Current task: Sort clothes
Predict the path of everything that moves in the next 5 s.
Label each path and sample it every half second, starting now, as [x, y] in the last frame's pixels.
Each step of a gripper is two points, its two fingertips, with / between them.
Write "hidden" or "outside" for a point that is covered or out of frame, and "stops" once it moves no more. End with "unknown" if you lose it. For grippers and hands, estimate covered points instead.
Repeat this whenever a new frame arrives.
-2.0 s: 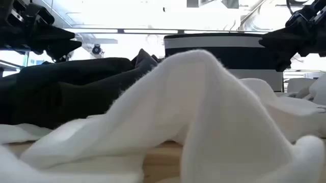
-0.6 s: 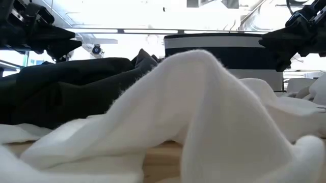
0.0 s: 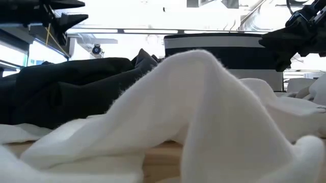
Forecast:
black shirt: hidden hidden hidden hidden hidden [117, 37] [135, 24] [145, 30] [148, 42] [133, 50] [121, 55]
robot's left gripper: [90, 16]/[88, 6] [107, 17]/[110, 12] [126, 20]/[129, 13] [122, 76]/[125, 72] [118, 86]/[119, 85] outside outside outside outside [111, 49]/[113, 47] [135, 37]/[143, 23]
robot's right gripper: [263, 37]/[260, 41] [263, 37]/[260, 41] [263, 37]/[260, 41] [263, 37]/[260, 41] [263, 37]/[260, 41] [262, 37]/[260, 41] [262, 37]/[260, 41] [262, 37]/[260, 41] [262, 28]/[259, 32] [256, 34]/[254, 38] [256, 33]/[255, 37]

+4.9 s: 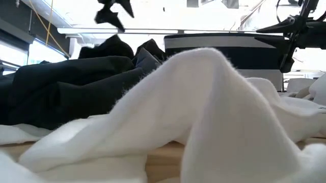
black shirt: [121, 57] [121, 47] [120, 37] [149, 17] [167, 16] [173, 12] [158, 10] [149, 8] [159, 10] [202, 27] hidden
robot's left gripper: [127, 32]/[135, 19] [138, 94]/[147, 91] [127, 53]/[127, 52] outside outside outside outside outside outside outside [207, 36]/[215, 27]
robot's right gripper: [256, 32]/[255, 37] [256, 32]/[255, 37] [256, 29]/[255, 33] [256, 25]/[255, 29] [256, 25]/[255, 29] [256, 25]/[255, 29] [256, 26]/[255, 30] stops

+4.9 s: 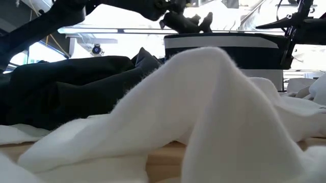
small black garment: hidden hidden hidden hidden [124, 59] [167, 4] [200, 26] hidden hidden hidden hidden
robot's left gripper: [210, 43]/[217, 36] [160, 25]/[169, 19] [121, 78]/[130, 79] [125, 104]/[130, 105] [129, 51]/[129, 51] outside [188, 14]/[190, 12] [175, 18]/[180, 11] [126, 70]/[133, 68] [119, 111]/[125, 110] [125, 82]/[125, 82]
robot's right gripper: [256, 28]/[255, 32] [256, 29]/[254, 34] [255, 30]/[254, 35] [255, 30]/[254, 35] [254, 33]/[253, 38] stops

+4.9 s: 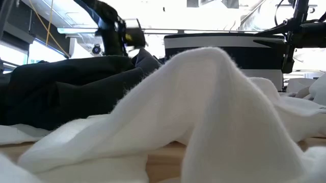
black garment with white label: hidden hidden [159, 12] [189, 15] [198, 28] hidden hidden hidden hidden hidden hidden
robot's left gripper: [124, 94]/[124, 94] [133, 18]/[133, 18] outside outside [192, 30]/[193, 28] [182, 23]/[187, 14] [122, 46]/[130, 44] [104, 76]/[116, 76] [110, 109]/[121, 108] [119, 99]/[120, 99] [135, 36]/[135, 36]
robot's right gripper: [254, 35]/[253, 39] [254, 37]/[253, 41] [254, 37]/[253, 41] [254, 36]/[253, 40] [254, 34]/[253, 39] [254, 34]/[253, 39] [253, 38]/[253, 43] [253, 38]/[253, 43] [255, 31]/[254, 36] [255, 27]/[254, 32] outside

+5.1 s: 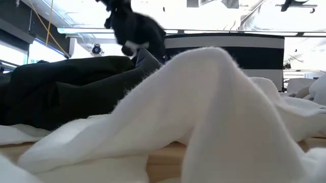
dark shorts with white drawstring: [140, 36] [163, 8] [156, 5] [157, 5] [192, 16] [227, 27] hidden hidden hidden hidden hidden
robot's left gripper: [139, 24]/[139, 23] outside outside outside outside outside outside [135, 6]/outside [84, 41]/[96, 37] [47, 76]/[65, 78] [44, 119]/[59, 119]
robot's right gripper: outside outside outside outside outside [218, 31]/[219, 32] [229, 55]/[232, 55] [222, 54]/[228, 57] [229, 81]/[236, 83] [215, 27]/[221, 35] [213, 16]/[218, 26]

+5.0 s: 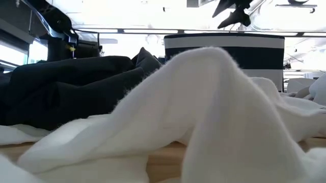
dark navy garment: hidden hidden hidden [148, 26] [157, 24] [165, 23] [171, 21] hidden hidden hidden hidden
robot's left gripper: [44, 119]/[59, 119] [91, 68]/[92, 67] outside outside outside outside outside outside outside outside outside
robot's right gripper: [213, 16]/[218, 26] outside/[204, 4] outside outside outside outside outside outside [215, 45]/[216, 46] [224, 51]/[229, 52] [206, 34]/[209, 39]

